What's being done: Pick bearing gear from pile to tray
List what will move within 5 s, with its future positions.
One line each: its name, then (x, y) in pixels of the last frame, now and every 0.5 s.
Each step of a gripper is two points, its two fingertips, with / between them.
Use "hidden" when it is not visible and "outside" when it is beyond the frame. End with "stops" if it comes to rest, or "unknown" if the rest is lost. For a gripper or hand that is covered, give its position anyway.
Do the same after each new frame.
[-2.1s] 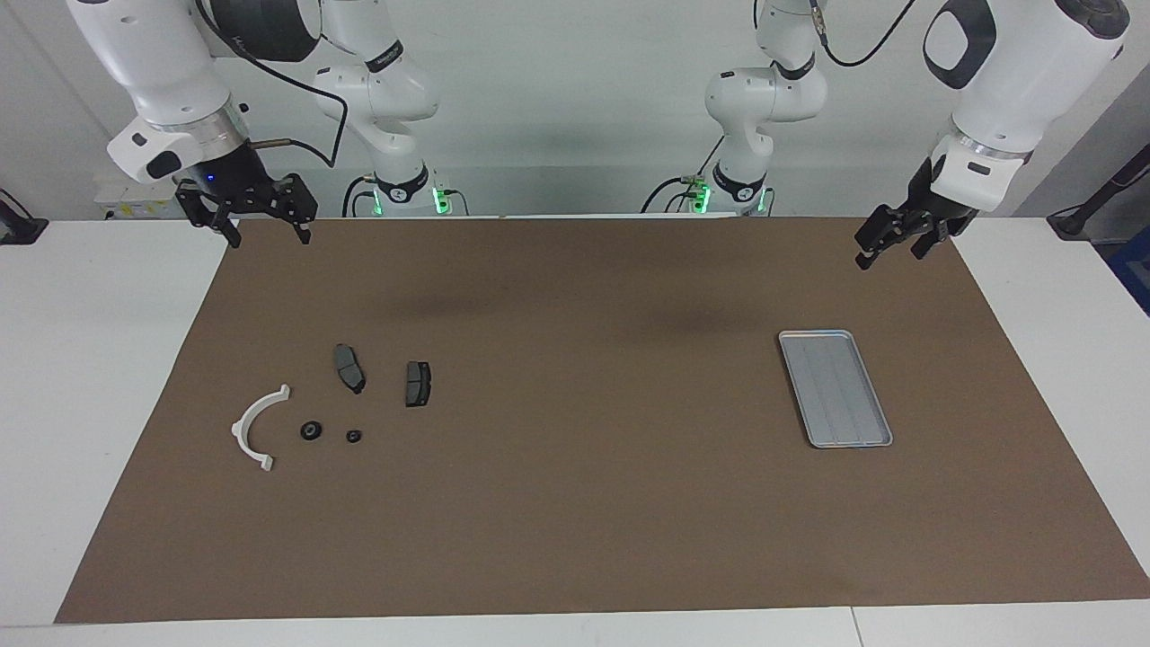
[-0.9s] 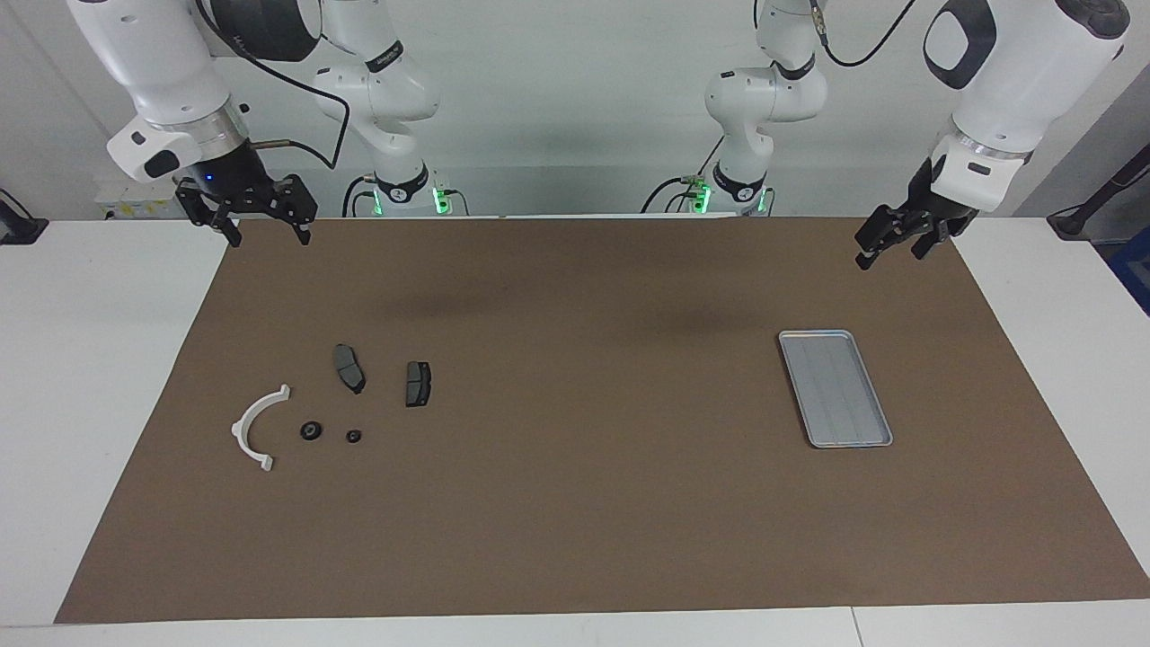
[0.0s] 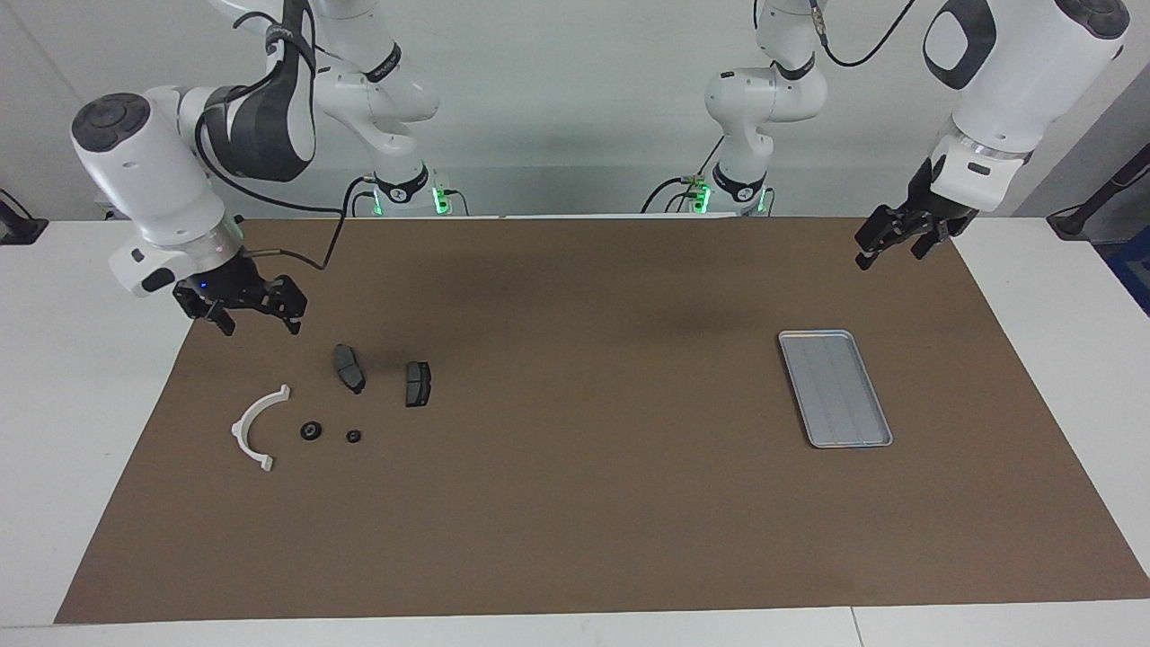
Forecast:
robot's right gripper: (232, 332)/(293, 331) (232, 391)/(288, 389) (245, 416)/(300, 413) (269, 432)/(323, 427) (276, 435)/(328, 431) (279, 431)/(331, 426) (285, 428)/(332, 423) (285, 428)/(333, 423) (291, 426)/(333, 422) (299, 427)/(324, 424) (300, 430)/(319, 428)

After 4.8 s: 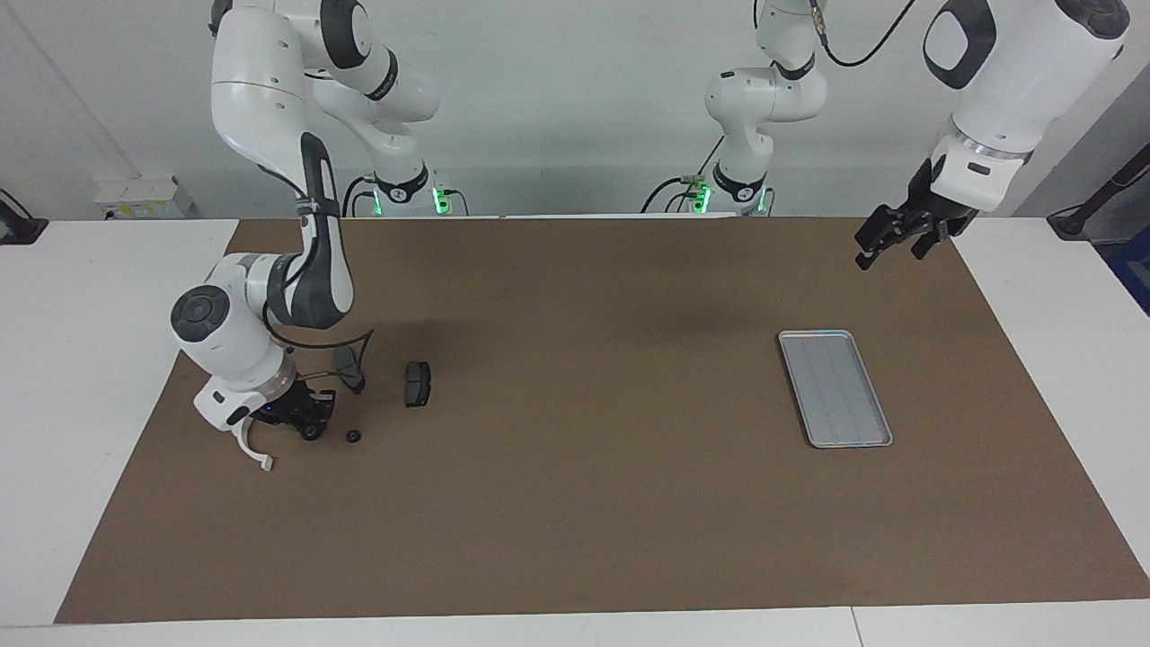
larger black bearing gear: (311, 431) (316, 417) (435, 363) (548, 337) (575, 351) (578, 365) stops
robot's left gripper: (866, 264)/(917, 254) (866, 264)/(917, 254) (866, 264)/(917, 254) (866, 264)/(917, 254) (866, 264)/(917, 254) (866, 264)/(917, 254) (865, 264)/(917, 254) (863, 264)/(914, 255) (830, 264)/(883, 256) (728, 290)/(779, 278) (624, 353)/(670, 335)
robot's right gripper: (303, 427)/(321, 425) (294, 425)/(314, 423) (425, 353)/(446, 354) (559, 321)/(578, 323) (565, 350)/(582, 351) (571, 363)/(587, 365) (568, 367)/(584, 368) (530, 368)/(578, 373) (373, 406)/(431, 404) (301, 425)/(359, 418) (319, 430)/(373, 422)

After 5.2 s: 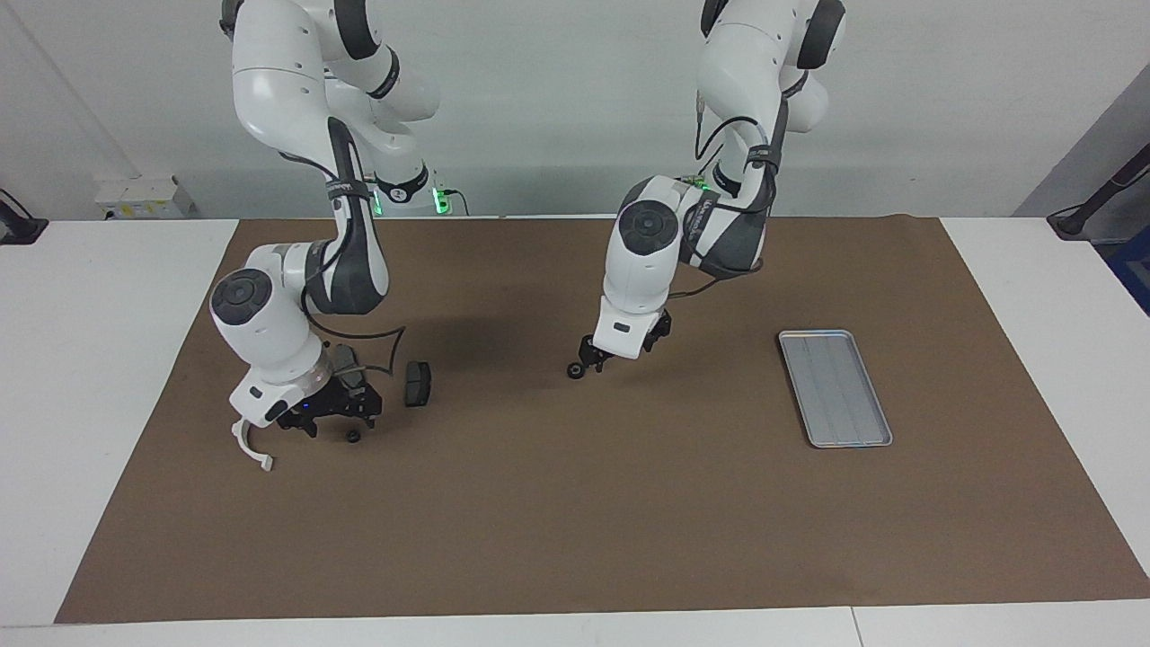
larger black bearing gear: (575, 370) (575, 370) (575, 370) (575, 370) (575, 370) (575, 370) (575, 370) (576, 371) (601, 371) (706, 366) (781, 363)
smaller black bearing gear: (354, 435) (354, 435) (354, 435) (354, 435) (354, 435) (354, 435) (353, 435) (353, 430) (391, 405) (480, 370) (550, 341)
robot's left gripper: (598, 369)/(643, 350) (562, 367)/(605, 347) (551, 364)/(591, 344) (551, 374)/(591, 353) (556, 377)/(593, 358) (562, 381)/(595, 363) (565, 380)/(590, 367) (568, 378)/(584, 369) (590, 383)/(604, 374) (702, 382)/(718, 374) (777, 366)/(794, 362)
robot's right gripper: (315, 432)/(369, 424) (312, 432)/(365, 424) (323, 438)/(371, 430) (323, 438)/(370, 430) (326, 438)/(374, 430) (334, 443)/(369, 437) (345, 442)/(358, 439) (335, 439)/(349, 437) (371, 411)/(385, 410) (428, 393)/(441, 393) (561, 325)/(574, 327)

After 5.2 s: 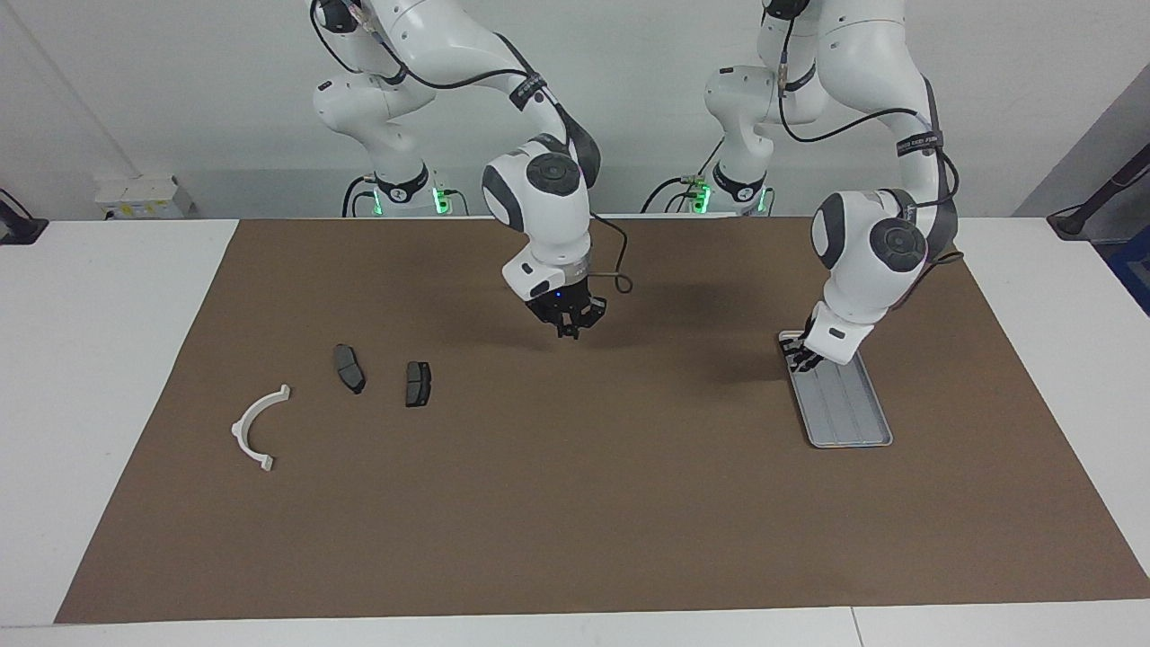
robot's left gripper: (794, 370)/(811, 366) (815, 376)/(831, 373) (808, 373)/(825, 371) (809, 373)/(829, 370) (805, 376)/(851, 368) (691, 368)/(734, 354) (577, 354)/(620, 337) (557, 363)/(599, 346) (557, 365)/(597, 346) (555, 363)/(588, 347) (561, 361)/(579, 352)
robot's right gripper: (562, 335)/(574, 337) (571, 354)/(582, 356) (571, 356)/(584, 357) (544, 357)/(589, 364) (434, 373)/(488, 377) (309, 318)/(374, 314) (272, 248)/(337, 247) (253, 230)/(317, 232) (252, 230)/(316, 231) (236, 227)/(301, 231) (231, 226)/(296, 230)

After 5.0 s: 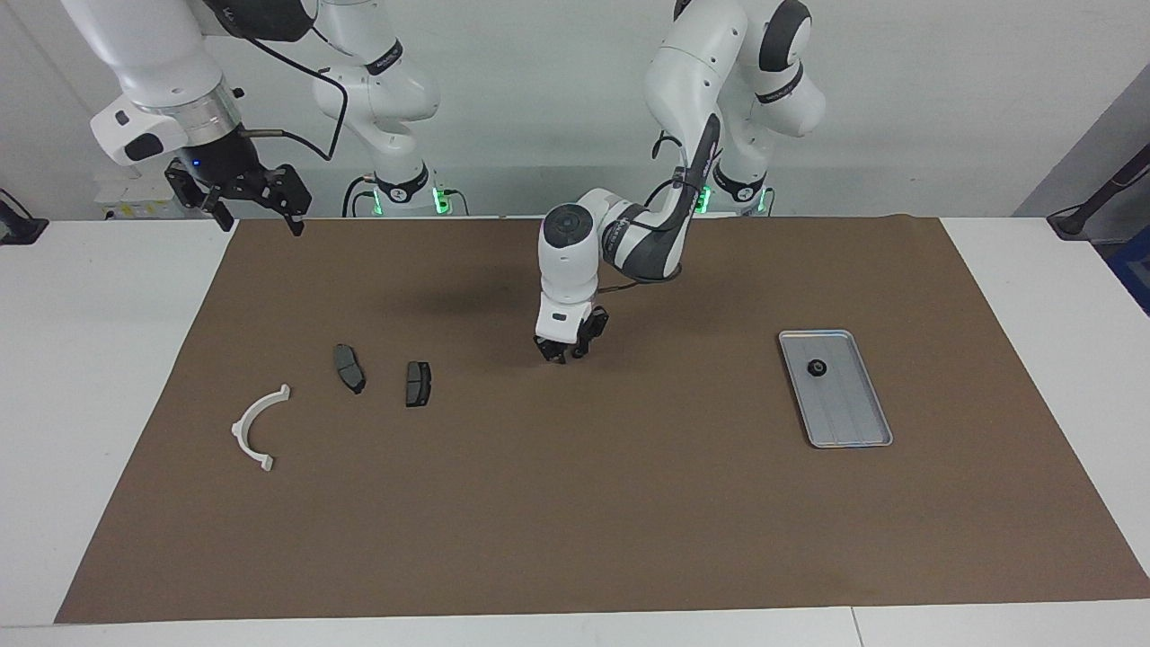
smaller black bearing gear: (577, 352) (577, 352) (667, 361) (809, 371) (844, 386) (849, 402) (850, 411) stops
robot's left gripper: (560, 362)/(580, 352) (569, 359)/(579, 354) (664, 363)/(675, 357) (808, 378)/(820, 375) (845, 393)/(856, 391) (851, 409)/(862, 407) (847, 415)/(858, 412) (835, 414)/(872, 406) (858, 386)/(904, 376) (894, 301)/(945, 291) (904, 272)/(957, 263)

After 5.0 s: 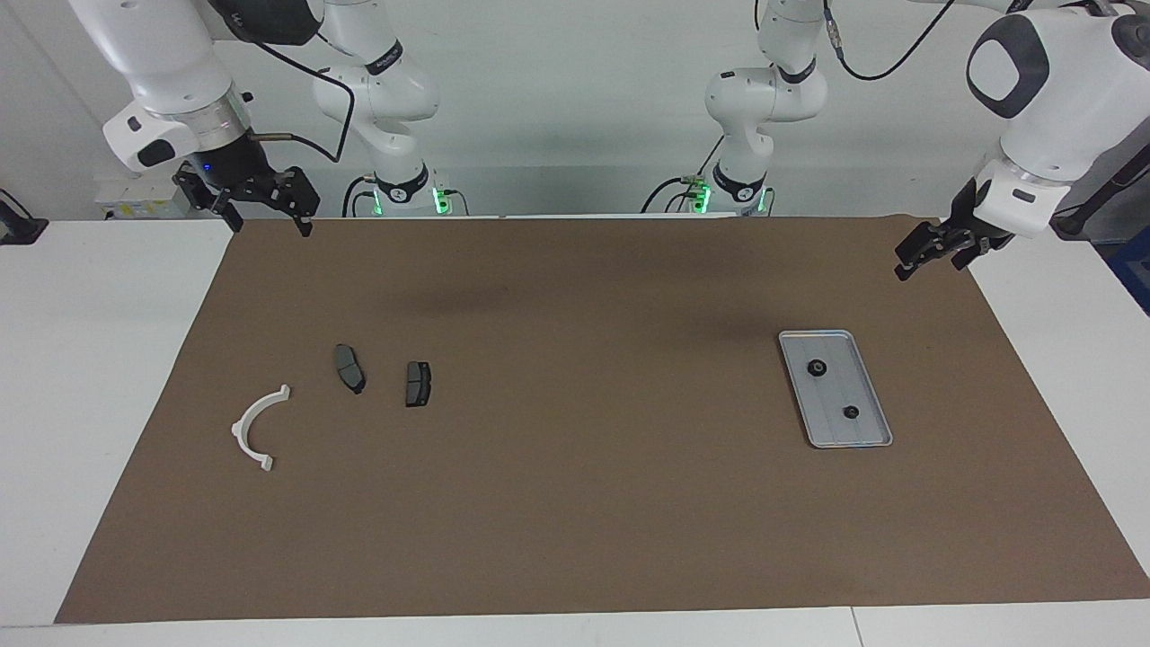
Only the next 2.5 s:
robot's left gripper: (905, 274)/(957, 264) (902, 258)/(955, 248) (890, 255)/(941, 246) (903, 260)/(955, 251) stops

